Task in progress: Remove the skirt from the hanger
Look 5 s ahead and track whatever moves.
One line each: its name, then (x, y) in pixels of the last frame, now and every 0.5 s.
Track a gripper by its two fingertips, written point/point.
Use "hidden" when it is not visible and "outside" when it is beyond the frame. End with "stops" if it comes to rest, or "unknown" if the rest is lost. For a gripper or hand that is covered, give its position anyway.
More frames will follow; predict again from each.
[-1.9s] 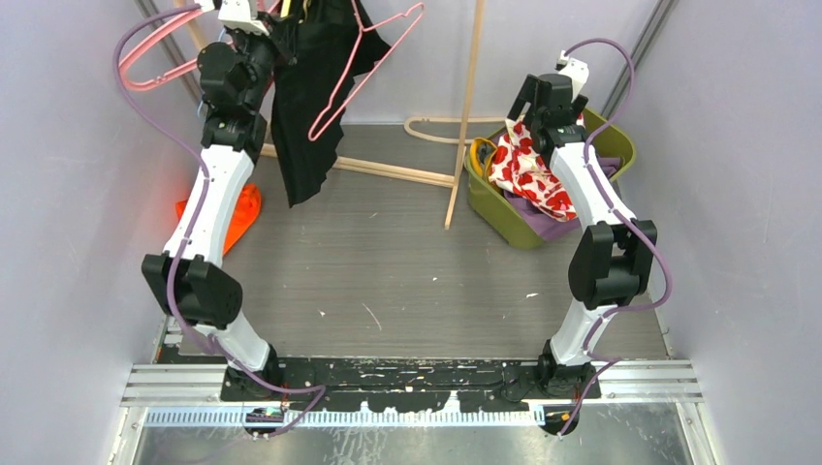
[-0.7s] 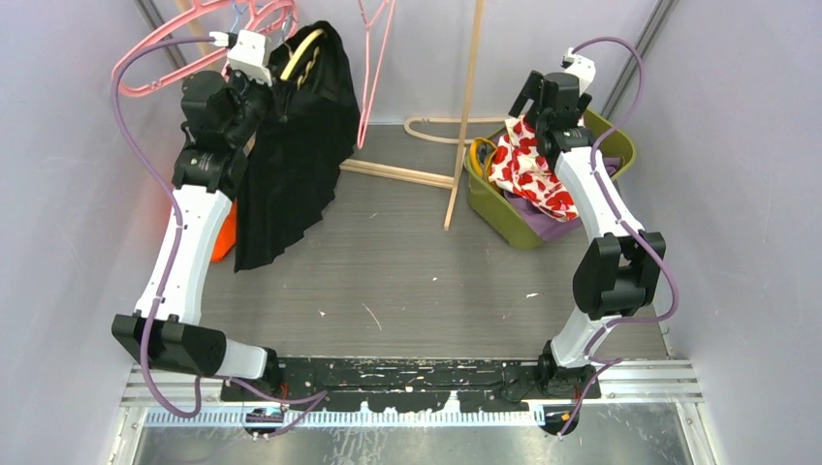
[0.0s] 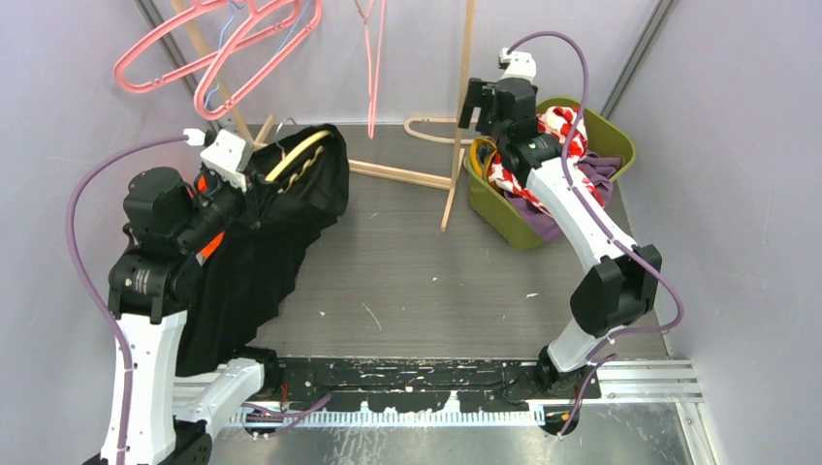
black pleated skirt: (263, 238) (284, 262) (305, 252) (307, 235) (317, 240) (319, 243) (316, 244) (317, 244) (315, 244) (365, 171) (340, 186)
yellow wavy hanger: (293, 163) (324, 192) (344, 185) (360, 173) (371, 179) (375, 180) (373, 184) (372, 177) (376, 163) (420, 90) (415, 58)
thin pink wire hanger: (374, 51) (360, 63) (360, 64) (355, 60) (362, 50) (350, 65) (366, 58) (370, 56) (371, 54) (359, 61) (361, 47)
robot's left gripper: (271, 178)/(276, 181) (294, 210)/(298, 213) (302, 188)/(305, 191) (320, 178)/(323, 181) (332, 179)/(335, 183) (341, 184)/(344, 188) (337, 189)/(339, 193) (312, 201)/(316, 205) (321, 159)/(325, 163) (367, 86)/(371, 89) (352, 66)/(357, 70)
robot's right gripper: (466, 109)/(502, 113) (441, 130)/(479, 127) (478, 134)/(515, 133) (440, 177)/(473, 160) (418, 178)/(447, 167) (404, 169)/(427, 161) (426, 157)/(431, 155) (434, 153)/(437, 152) (445, 153)/(447, 153) (444, 155)/(446, 154) (445, 167)/(447, 167)

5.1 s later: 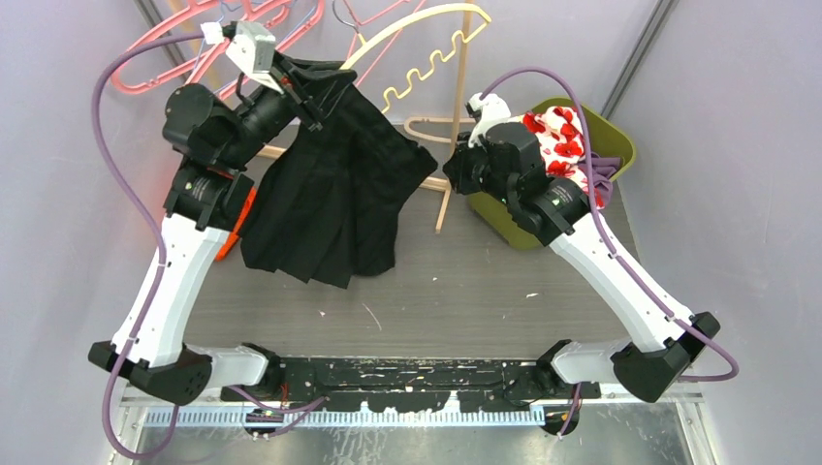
black pleated skirt: (334, 190) (335, 194) (337, 197) (335, 204) (330, 205) (335, 206) (353, 203) (369, 183) (344, 166) (308, 202) (308, 227)
yellow wavy hanger: (414, 54) (412, 46) (423, 58) (430, 66) (430, 72) (433, 75) (446, 78) (481, 75) (448, 41) (392, 41) (387, 84)
robot's left gripper: (349, 65)/(353, 68) (343, 60)/(348, 63) (358, 64)/(363, 68) (361, 76)/(365, 79) (361, 79)/(365, 83) (358, 83)/(362, 86) (383, 81)/(386, 84) (430, 69)/(433, 72) (401, 46)/(405, 49) (338, 63)/(343, 67) (343, 81)/(347, 84)
robot's right gripper: (445, 167)/(447, 167) (430, 178)/(454, 170) (426, 176)/(459, 150) (403, 175)/(432, 148) (383, 170)/(410, 141) (384, 167)/(384, 167) (382, 190)/(382, 190) (355, 195)/(355, 195) (337, 185)/(337, 185) (314, 196)/(314, 195) (315, 204)/(315, 204)

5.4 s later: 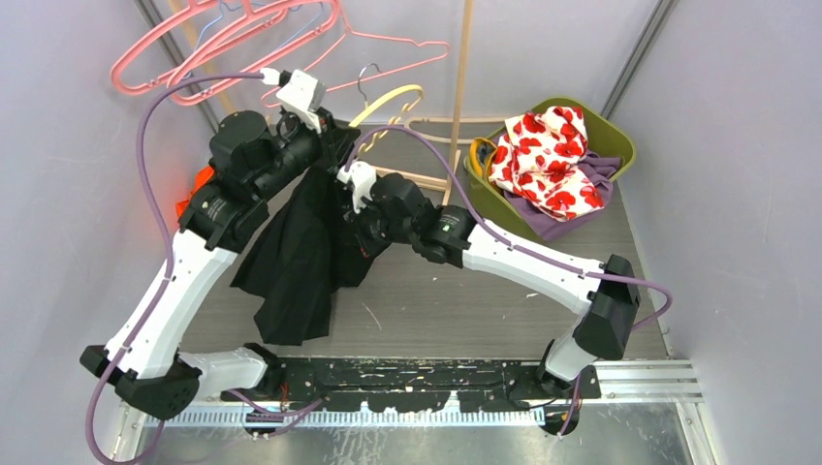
black pleated skirt: (308, 250) (316, 238) (313, 257) (318, 271) (327, 280) (334, 288) (334, 288) (340, 289) (374, 292) (385, 255) (381, 214)
yellow wavy hanger: (383, 122) (396, 113) (383, 136) (388, 162) (397, 185) (405, 206) (405, 206) (407, 207) (424, 216) (437, 213) (442, 199)
robot's left gripper: (351, 124)/(355, 126) (364, 114)/(368, 117) (358, 133)/(362, 136) (358, 168)/(363, 170) (371, 172)/(382, 177) (384, 157)/(394, 163) (416, 187)/(422, 192) (418, 222)/(424, 227) (400, 205)/(406, 210) (390, 205)/(396, 210) (384, 202)/(390, 208)
robot's right gripper: (342, 241)/(342, 241) (346, 235)/(346, 235) (359, 251)/(359, 251) (369, 269)/(369, 269) (371, 273)/(371, 273) (372, 274)/(372, 274) (372, 275)/(372, 275) (376, 273)/(376, 272) (391, 231)/(391, 231) (404, 174)/(405, 173) (418, 92)/(418, 91)

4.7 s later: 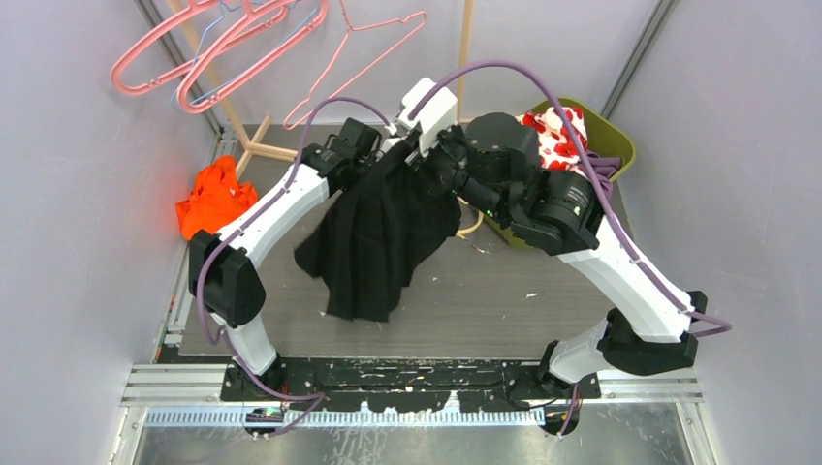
black pleated skirt: (379, 229) (383, 203) (358, 174) (359, 165) (337, 164) (337, 164) (341, 164) (345, 166) (348, 165) (348, 164) (352, 158)
yellow wavy hanger: (439, 208) (444, 193) (438, 180) (437, 177) (437, 177) (437, 177) (437, 177) (437, 177) (437, 177) (437, 174) (437, 169)
robot's left gripper: (389, 206)/(395, 212) (360, 205)/(367, 211) (288, 194)/(299, 200) (384, 199)/(392, 207) (439, 197)/(448, 206) (420, 191)/(432, 199) (408, 207)/(420, 214) (419, 197)/(430, 203) (427, 200)/(438, 204) (418, 195)/(433, 197) (425, 178)/(440, 179)
robot's right gripper: (407, 147)/(407, 147) (422, 72)/(422, 72) (384, 76)/(384, 76) (372, 62)/(372, 62) (352, 74)/(352, 74) (353, 75)/(353, 75) (358, 74)/(359, 74) (361, 79)/(361, 78) (364, 77)/(365, 77) (367, 80)/(368, 79) (371, 98)/(371, 97)

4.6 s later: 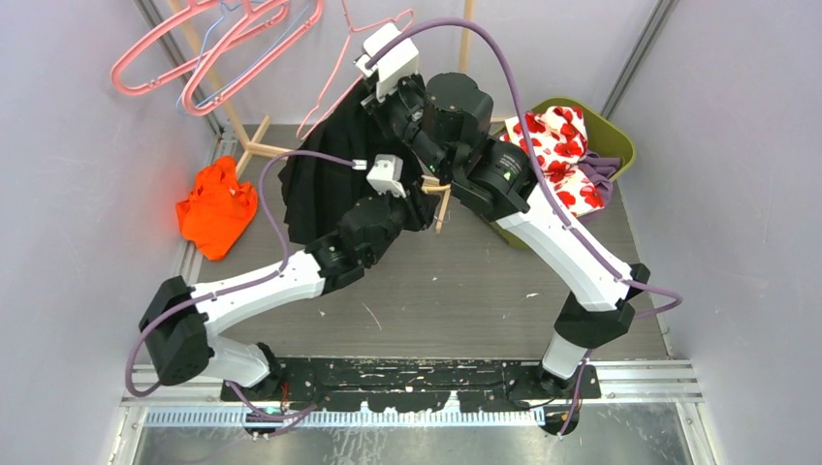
black pleated skirt: (347, 164) (354, 155) (352, 148) (378, 160) (400, 173) (418, 170) (449, 161) (501, 146) (553, 130) (575, 128) (566, 147)
yellow wavy hanger: (437, 173) (437, 168) (443, 195) (444, 264) (422, 282) (471, 271) (495, 260) (467, 252) (439, 243) (421, 223) (407, 187)
robot's left gripper: (420, 192)/(435, 194) (424, 175)/(437, 176) (406, 208)/(406, 209) (386, 268)/(386, 269) (358, 277)/(359, 278) (409, 274)/(409, 275) (417, 250)/(417, 251) (326, 269)/(327, 270) (353, 263)/(353, 264) (364, 237)/(365, 237) (348, 199)/(348, 200)
robot's right gripper: (370, 82)/(370, 82) (372, 102)/(373, 102) (383, 68)/(383, 68) (431, 43)/(432, 43) (443, 34)/(443, 34) (438, 59)/(438, 59) (440, 83)/(440, 83) outside outside (589, 20)/(590, 20) (520, 131)/(520, 131)

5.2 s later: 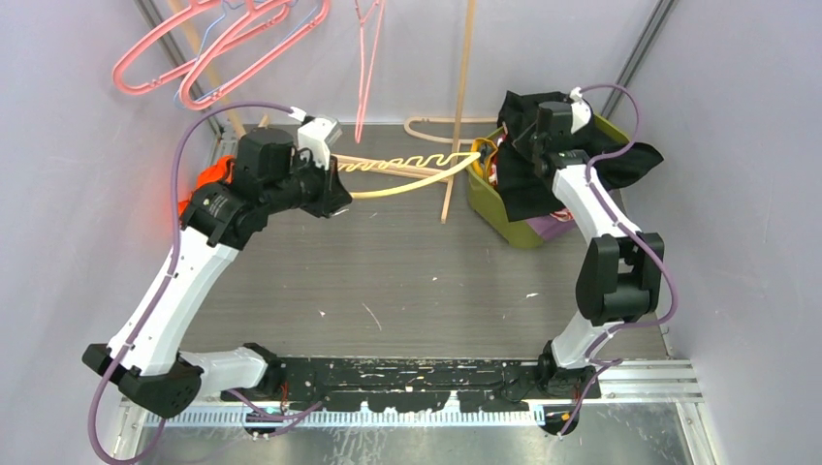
yellow wavy hanger: (402, 175) (400, 160) (400, 161) (388, 165) (388, 170) (388, 170) (389, 170) (389, 170) (388, 170) (385, 168) (381, 164)
robot's left gripper: (349, 196)/(349, 196) (342, 181)/(343, 181) (349, 186)/(350, 186) (337, 194)/(338, 194) (337, 196)/(338, 197) (337, 196)/(338, 197) (337, 199)/(338, 199) (340, 200)/(340, 201) (338, 201)/(339, 202) (338, 198)/(338, 198) (313, 190)/(314, 190)
robot's right gripper: (521, 141)/(521, 141) (525, 171)/(525, 171) (517, 182)/(520, 185) (532, 150)/(550, 166) (528, 111)/(550, 127) (528, 144)/(539, 150) (568, 142)/(568, 142) (607, 145)/(607, 145) (532, 187)/(532, 187) (529, 173)/(545, 184) (567, 134)/(587, 147)

